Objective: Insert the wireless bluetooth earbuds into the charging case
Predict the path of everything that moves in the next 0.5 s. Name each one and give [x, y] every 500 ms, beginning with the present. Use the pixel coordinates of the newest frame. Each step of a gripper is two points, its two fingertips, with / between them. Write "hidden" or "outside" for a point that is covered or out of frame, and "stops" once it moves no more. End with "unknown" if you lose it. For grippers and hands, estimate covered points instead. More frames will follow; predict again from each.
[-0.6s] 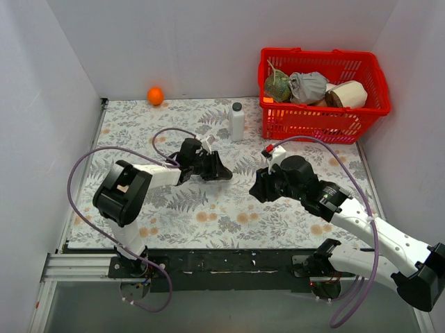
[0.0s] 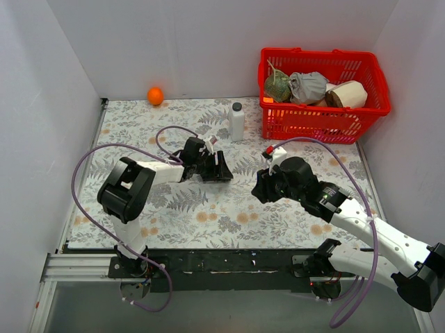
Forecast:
robot's left gripper: [220, 179]/[232, 176] [195, 176]/[214, 174]

